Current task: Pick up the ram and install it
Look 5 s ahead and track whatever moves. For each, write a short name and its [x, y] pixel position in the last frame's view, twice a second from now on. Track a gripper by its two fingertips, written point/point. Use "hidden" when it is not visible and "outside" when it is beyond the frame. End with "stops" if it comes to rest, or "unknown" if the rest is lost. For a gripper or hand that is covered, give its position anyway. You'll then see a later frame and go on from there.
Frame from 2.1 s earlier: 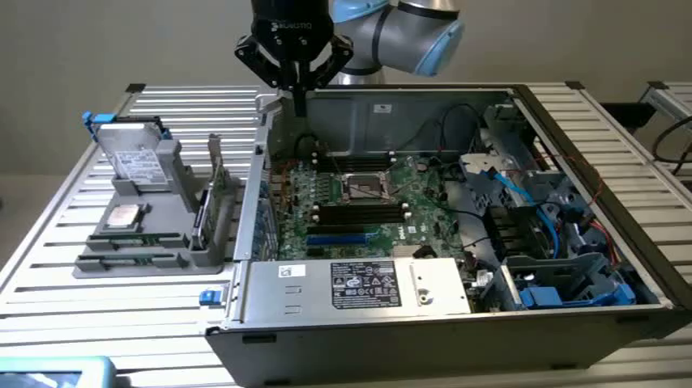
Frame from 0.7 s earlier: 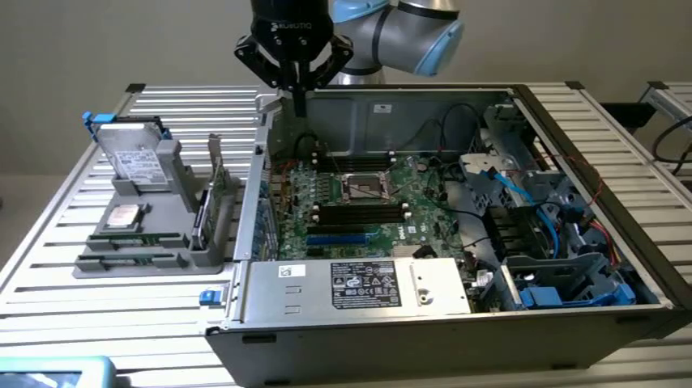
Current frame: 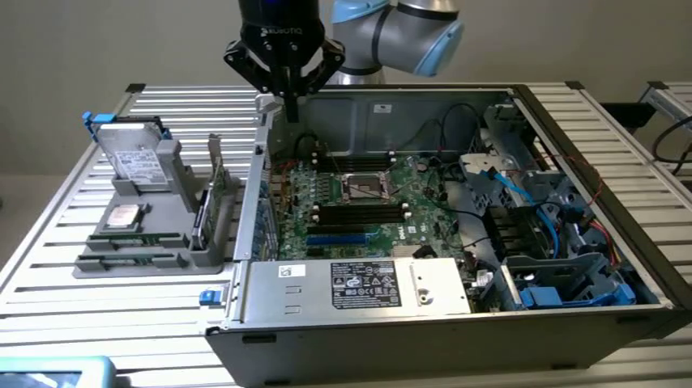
gripper: [294, 118]/[294, 118] [277, 120]/[276, 120] [258, 122]/[257, 122] [239, 125]/[238, 125] [221, 130]/[220, 130] [209, 141]/[208, 141] [192, 149]/[192, 149] [178, 155]/[178, 155] [167, 162]/[166, 162] [159, 167]/[159, 167] [152, 170]/[151, 170]

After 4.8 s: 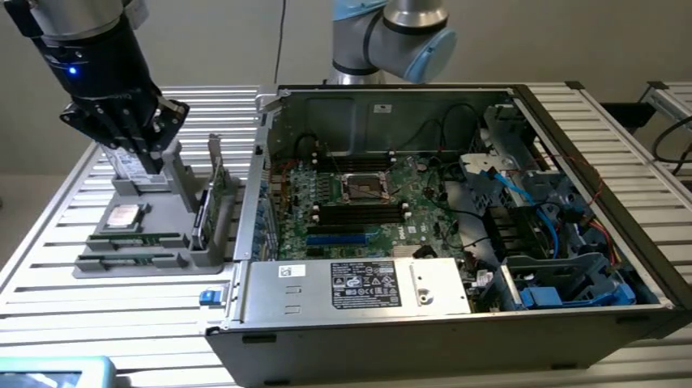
gripper: [156, 169]/[156, 169] [144, 172]/[143, 172] [131, 176]/[130, 176] [113, 178]/[113, 178] [102, 178]/[101, 178] stops

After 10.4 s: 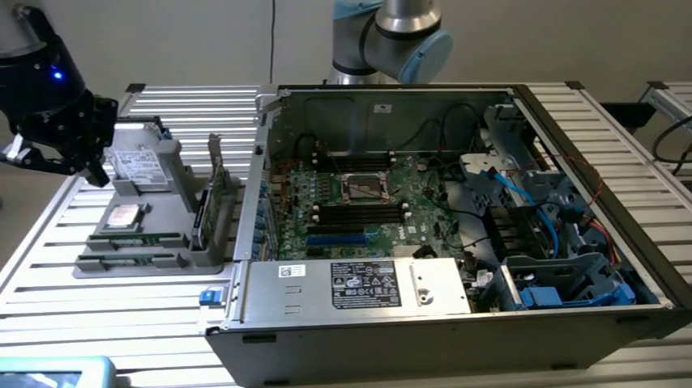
gripper: [99, 183]/[99, 183] [99, 183]/[99, 184] [101, 184]/[101, 184] [104, 184]/[104, 184] [105, 184]/[105, 184] [106, 184]/[106, 184] [106, 184]/[106, 184] [107, 183]/[105, 186] [111, 181]/[102, 196] [110, 193]/[102, 209] [114, 199]/[106, 215]

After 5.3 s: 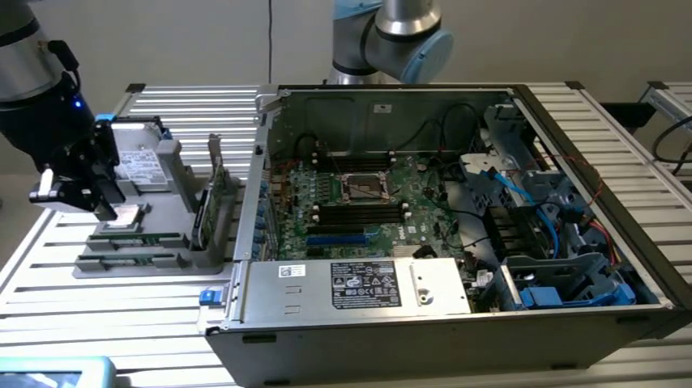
gripper: [116, 203]/[108, 219] [120, 209]/[113, 225] [123, 213]/[116, 229] [122, 218]/[116, 234] [124, 224]/[117, 240] [128, 229]/[122, 245] [132, 233]/[125, 249] [133, 240]/[127, 256] [138, 243]/[132, 259] stops

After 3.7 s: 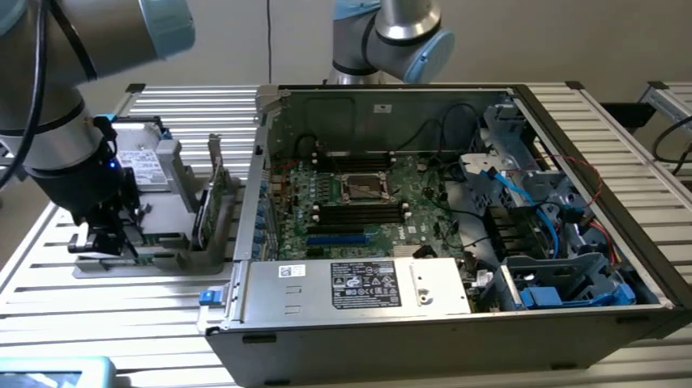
green RAM stick: [129, 260] [129, 260] [129, 260] [129, 260] [129, 260] [129, 260] [129, 260] [129, 260] [125, 257] [117, 247] [108, 238]
gripper: [135, 242]/[129, 258] [140, 243]/[134, 259] [140, 244]/[134, 260] [140, 247]/[135, 263] [142, 250]/[136, 265] [141, 250]/[135, 266] [142, 251]/[136, 267] [140, 257]/[138, 262] [134, 252]/[133, 254] [126, 244]/[126, 245] [119, 235]/[118, 237]

